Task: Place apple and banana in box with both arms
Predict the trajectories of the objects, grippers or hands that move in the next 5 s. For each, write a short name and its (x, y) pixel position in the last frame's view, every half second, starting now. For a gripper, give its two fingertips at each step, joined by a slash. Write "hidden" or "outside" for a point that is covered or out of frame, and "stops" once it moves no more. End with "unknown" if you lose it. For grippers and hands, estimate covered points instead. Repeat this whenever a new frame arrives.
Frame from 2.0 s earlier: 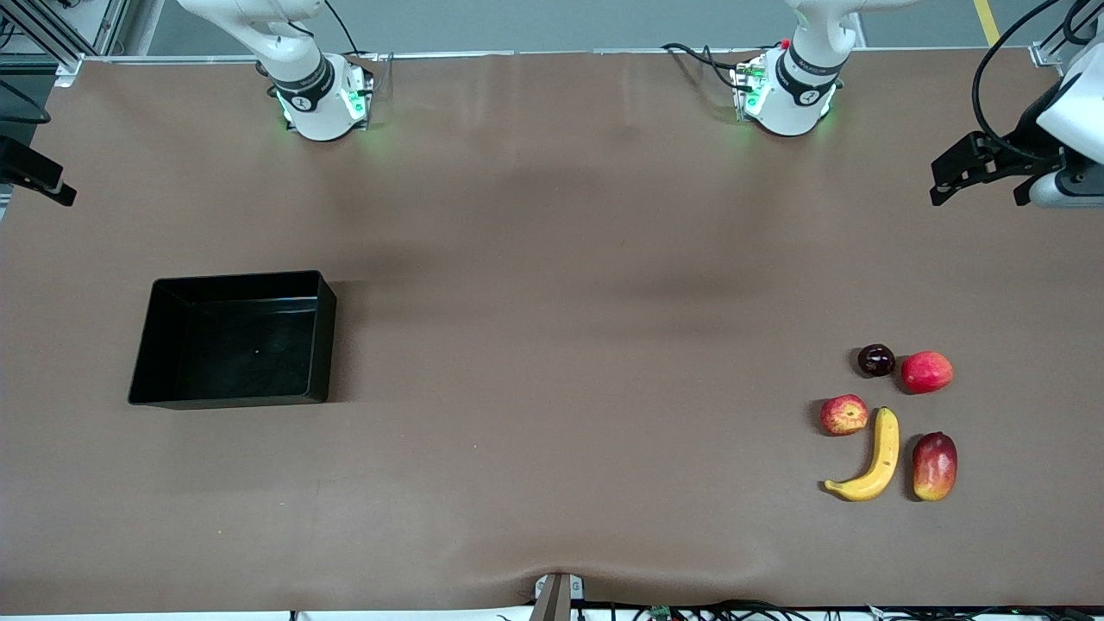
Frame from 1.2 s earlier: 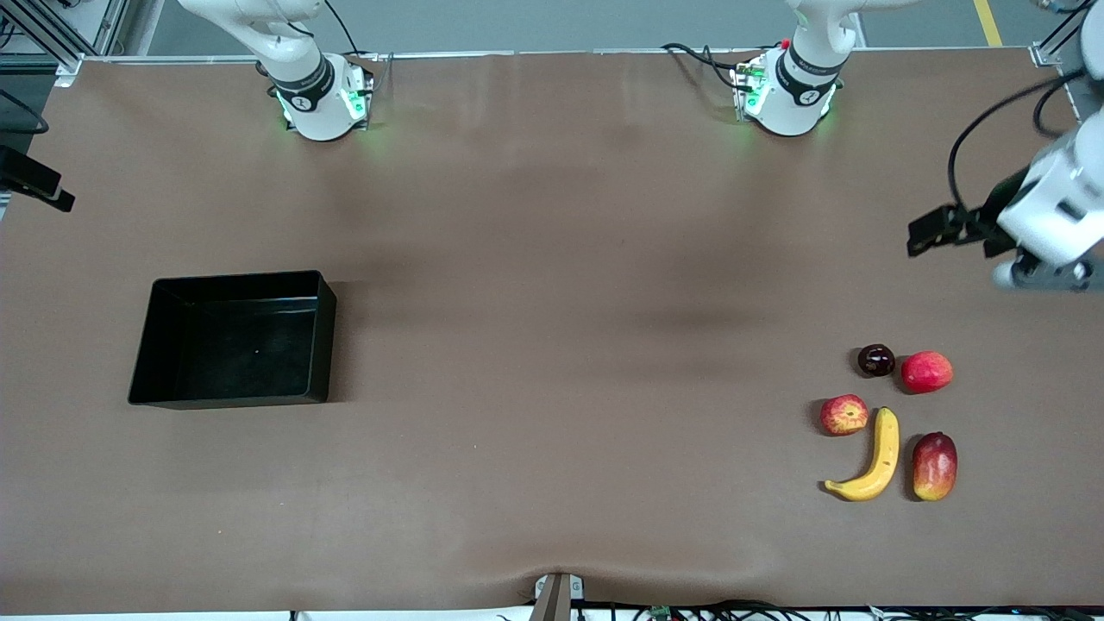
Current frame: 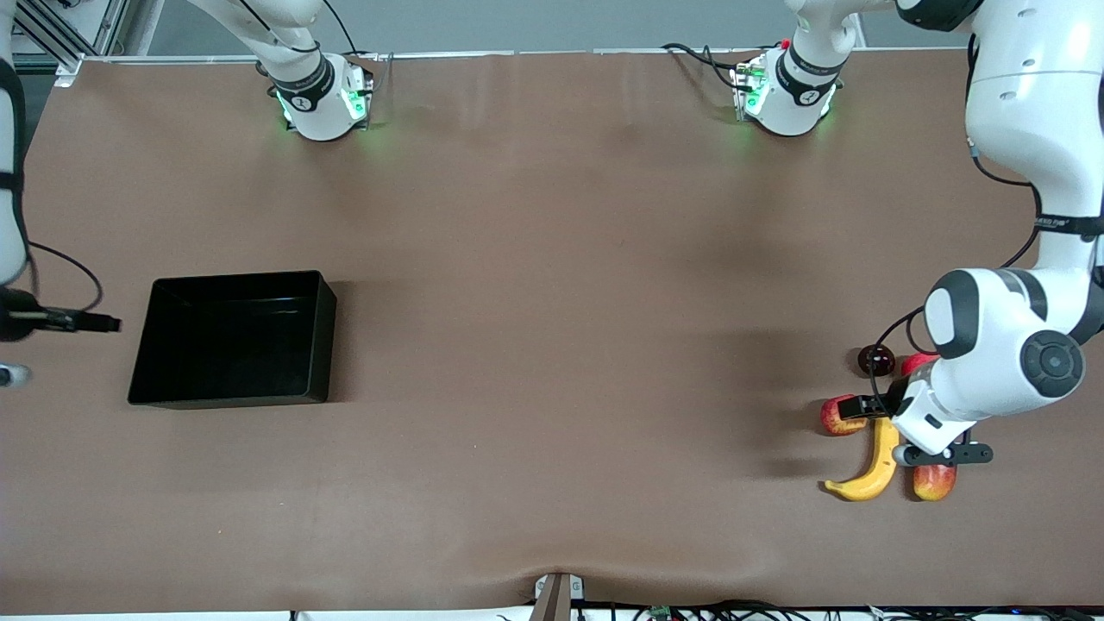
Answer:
black box: (235, 340) (235, 340) (235, 340) (232, 329) (270, 320) (363, 337) (463, 342) (549, 349) (564, 361) stops
red-yellow apple: (844, 414) (844, 414) (844, 414) (844, 414) (844, 414) (851, 398) (853, 378) (834, 356) (749, 335) (656, 343) hidden
robot's left gripper: (842, 415)/(892, 413) (828, 417)/(875, 415) (823, 418)/(870, 417) (824, 419)/(858, 418) (825, 418)/(859, 417) (834, 400)/(870, 400) (836, 382)/(874, 383) (813, 359)/(853, 358) (730, 338)/(769, 332) (631, 347)/(669, 343) (601, 351)/(637, 351)
robot's right gripper: (63, 319)/(114, 323) (108, 355)/(152, 348) (153, 343)/(166, 341) (147, 341)/(150, 341) (186, 337)/(188, 337) (282, 338)/(284, 337) (377, 338)/(380, 338) (467, 341)/(470, 341) (474, 349)/(495, 351) (373, 368)/(421, 377) (222, 350)/(270, 366)

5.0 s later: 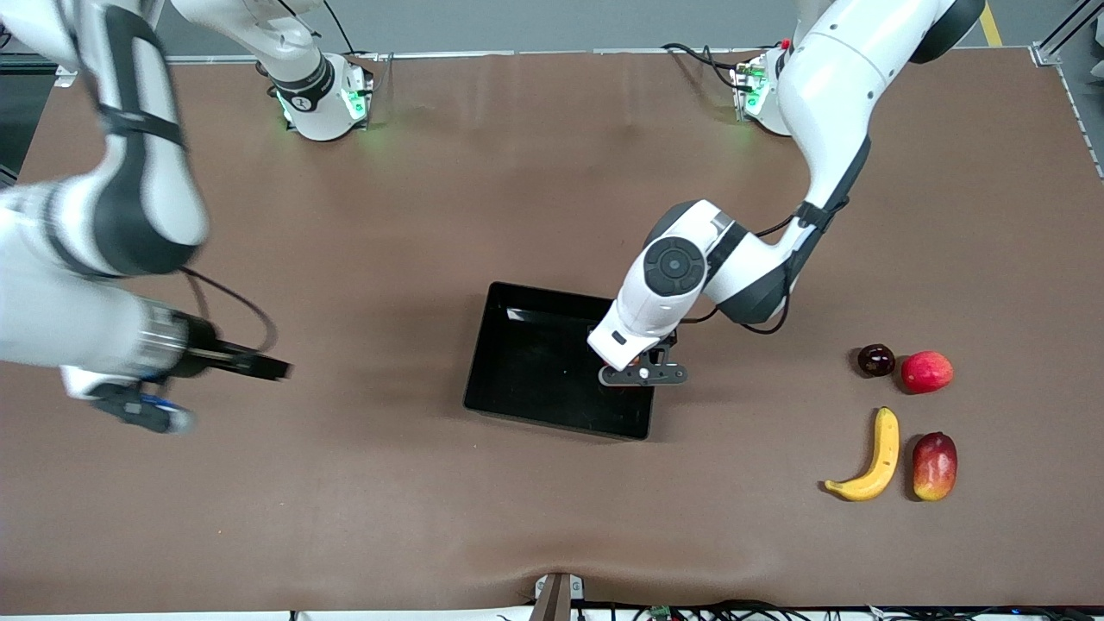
yellow banana: (873, 462) (873, 462) (873, 462) (873, 462) (873, 462) (873, 462) (873, 462) (868, 459) (868, 457) (785, 417) (698, 385)
robot's left gripper: (601, 350)/(637, 350) (589, 350)/(623, 350) (579, 355)/(625, 354) (660, 385)/(717, 378) (789, 416)/(846, 419) (845, 441)/(898, 459) (860, 449)/(909, 476) (859, 459)/(887, 475) (864, 465)/(882, 475) (798, 423)/(817, 431) (677, 379)/(697, 381)
robot's right gripper: (236, 353)/(285, 370) (66, 305)/(118, 310) outside/(54, 221) outside/(68, 211) outside/(46, 200) outside/(59, 190) outside/(61, 190) outside/(61, 190) outside/(60, 190) outside/(57, 190) outside/(51, 191)

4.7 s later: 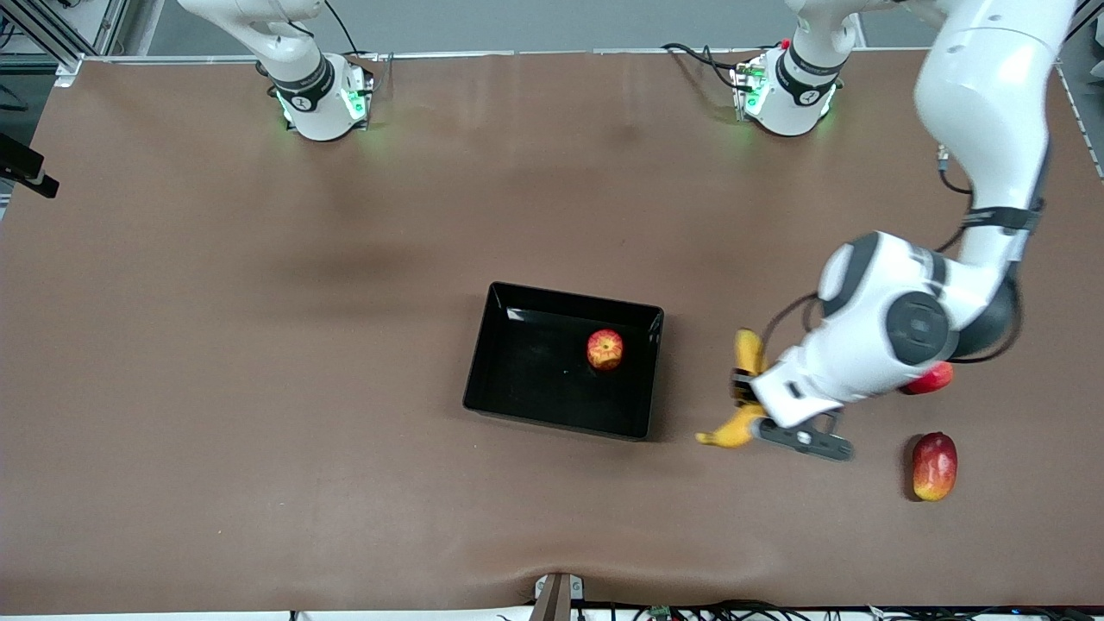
yellow banana: (742, 395) (656, 374) (570, 354) (547, 352) stops
robot's left gripper: (742, 402)/(762, 408) (615, 350)/(635, 351) (547, 341)/(566, 341) (544, 353)/(561, 353) (543, 357)/(566, 357) (578, 380)/(633, 374) (749, 385)/(814, 370) (848, 344)/(919, 327) (930, 279)/(1008, 271) (938, 238)/(1013, 229) (916, 237)/(988, 231)

